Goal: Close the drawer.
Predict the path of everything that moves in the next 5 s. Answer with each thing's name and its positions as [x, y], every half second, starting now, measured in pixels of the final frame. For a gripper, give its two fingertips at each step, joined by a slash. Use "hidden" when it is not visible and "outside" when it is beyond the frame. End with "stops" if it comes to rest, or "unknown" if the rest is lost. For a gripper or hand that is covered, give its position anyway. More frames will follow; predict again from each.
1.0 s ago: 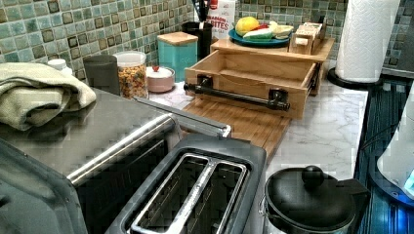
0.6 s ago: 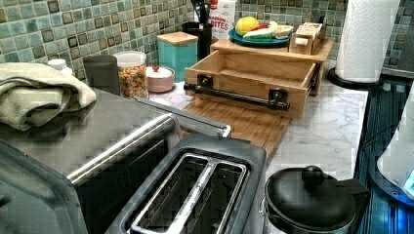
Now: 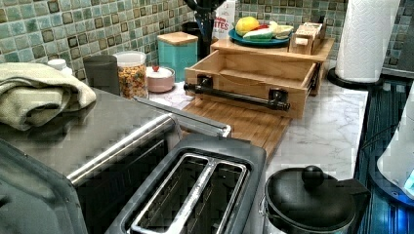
wooden drawer with black handle: [252, 80] [252, 80] [252, 80] [252, 80] [252, 80] [252, 80] [254, 78] [259, 72] [267, 62] stops
black robot gripper: [204, 42]/[208, 41] [202, 56]/[206, 56] [200, 72]/[205, 71] [205, 92]/[210, 91] [210, 106]/[215, 105] [218, 109]/[223, 108] [223, 105]/[227, 104] [231, 97]/[235, 96] [244, 83]/[248, 82] [246, 79]/[249, 78] [246, 78]/[250, 78]

